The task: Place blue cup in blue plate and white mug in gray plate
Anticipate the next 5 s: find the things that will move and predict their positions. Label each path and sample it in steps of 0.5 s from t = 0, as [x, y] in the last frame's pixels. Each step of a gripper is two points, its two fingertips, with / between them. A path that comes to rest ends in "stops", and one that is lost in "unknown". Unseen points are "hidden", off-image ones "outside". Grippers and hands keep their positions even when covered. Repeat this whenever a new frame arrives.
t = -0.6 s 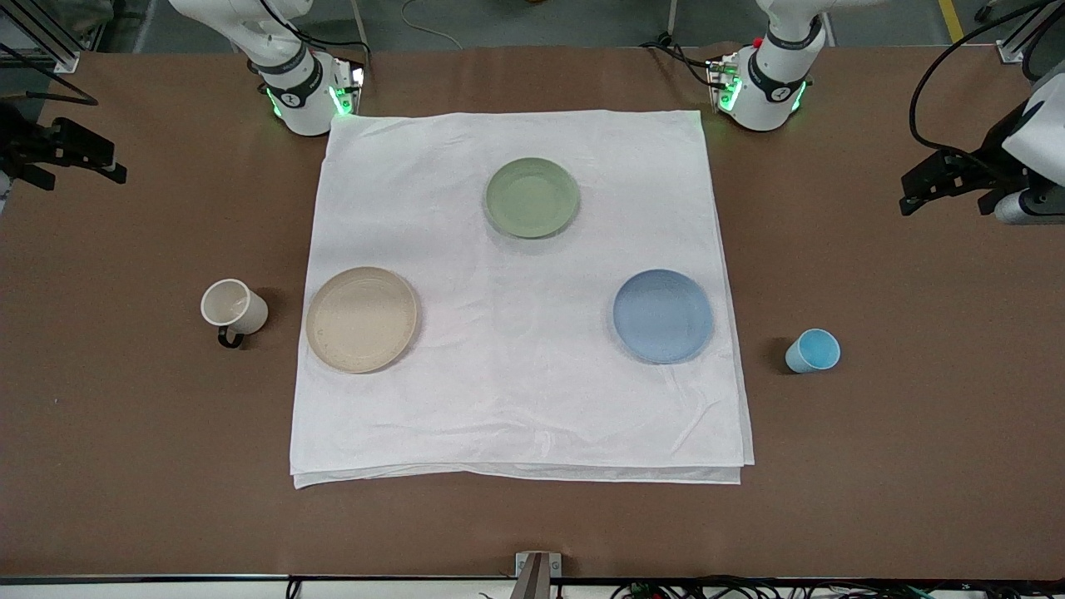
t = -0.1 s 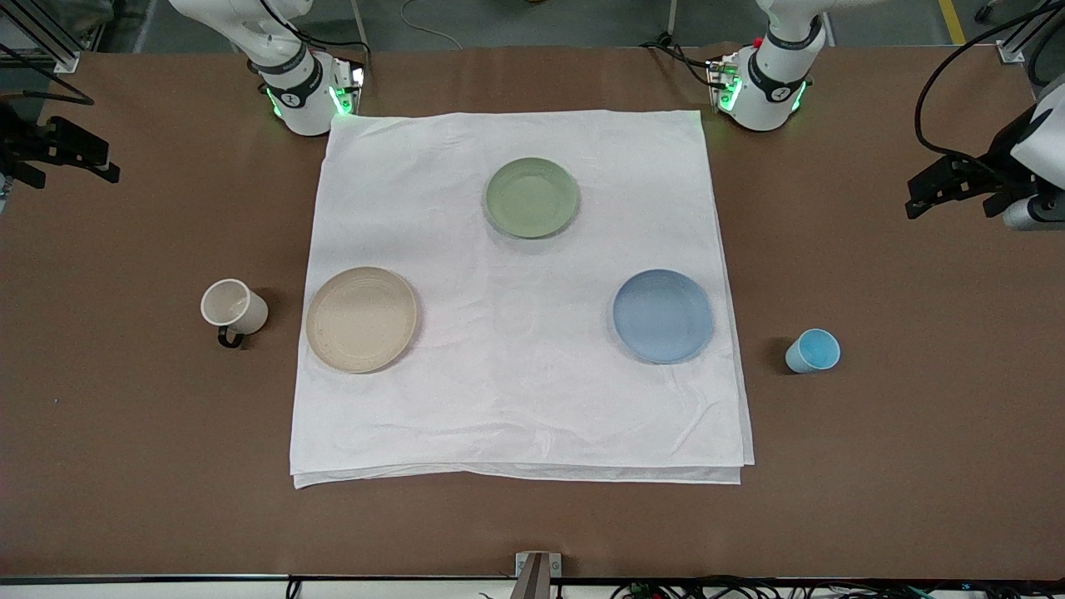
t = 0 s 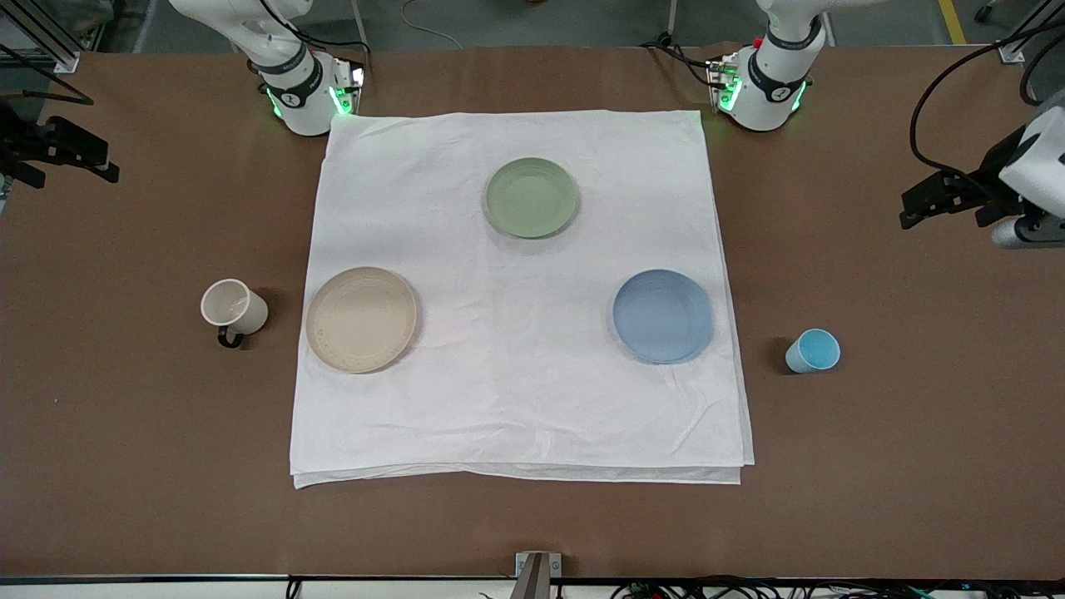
white mug with black handle: [235, 310] [235, 310] [235, 310] [235, 309] [254, 307] [314, 304] [346, 303] stops
blue cup: [812, 351] [812, 351] [812, 351] [811, 351] [792, 344] [734, 322] [674, 314] stops
robot's left gripper: [903, 226]/[972, 224] [851, 309]/[906, 306] [827, 338]/[869, 335] [814, 351]/[843, 348] [825, 349]/[826, 349] [747, 320]/[748, 320] [683, 309]/[686, 308] [681, 324]/[709, 314] [805, 317]/[858, 299] [916, 272]/[983, 265] [944, 201]/[1021, 200]
robot's right gripper: [47, 182]/[115, 176] [83, 289]/[143, 287] [171, 351]/[216, 353] [211, 330]/[244, 332] [222, 329]/[231, 330] [300, 327]/[308, 329] [327, 322]/[339, 325] [291, 322]/[333, 330] [150, 303]/[204, 304] [69, 271]/[131, 275] [88, 261]/[150, 263]

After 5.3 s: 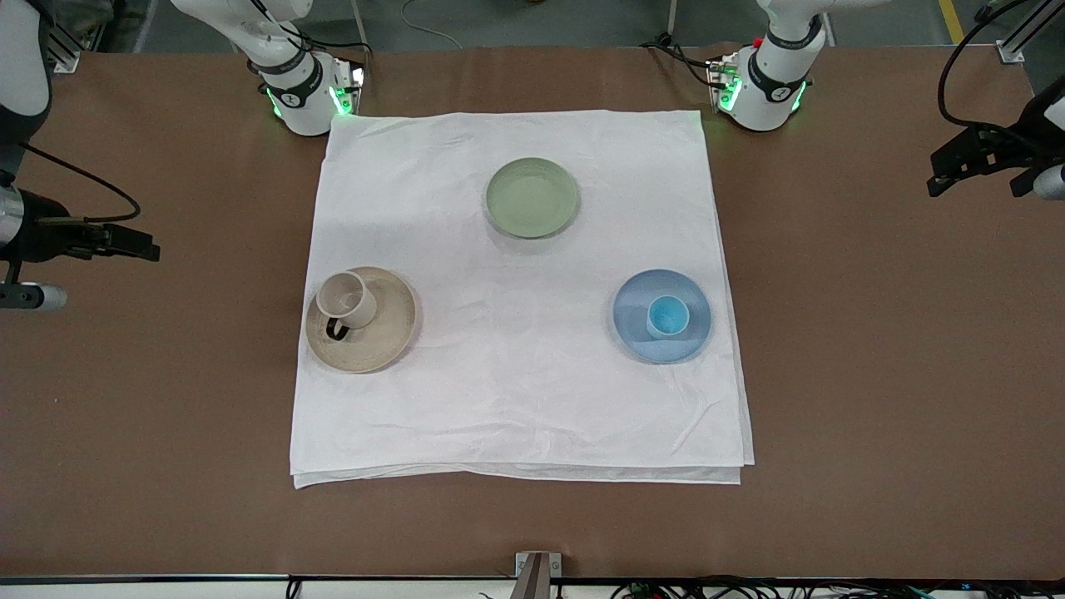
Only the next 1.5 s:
robot's left gripper: [932, 191]/[1008, 191] [917, 183]/[992, 184] stops
robot's right gripper: [94, 253]/[156, 253] [86, 208]/[151, 208] [71, 172]/[138, 172] [75, 174]/[141, 173]

